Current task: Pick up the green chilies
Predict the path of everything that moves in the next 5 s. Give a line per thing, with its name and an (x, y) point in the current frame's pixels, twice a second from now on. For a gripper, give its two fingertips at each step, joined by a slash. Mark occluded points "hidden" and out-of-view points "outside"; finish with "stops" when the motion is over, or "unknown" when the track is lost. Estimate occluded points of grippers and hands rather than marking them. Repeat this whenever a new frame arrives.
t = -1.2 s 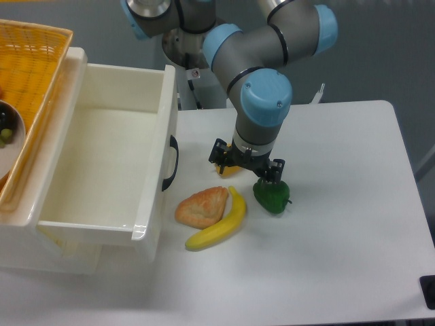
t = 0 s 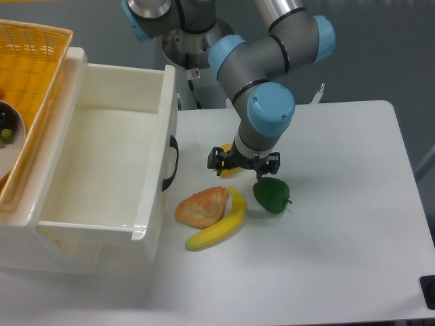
gripper: (254, 174)/(218, 172) (259, 180)/(224, 183) (278, 174)/(245, 182) (286, 182)/(255, 191) (292, 186)/(262, 196) (295, 185)/(265, 195) (294, 186)/(265, 198) (292, 187)/(263, 198) (286, 190)/(262, 199) (288, 190)/(267, 198) (287, 194)/(264, 199)

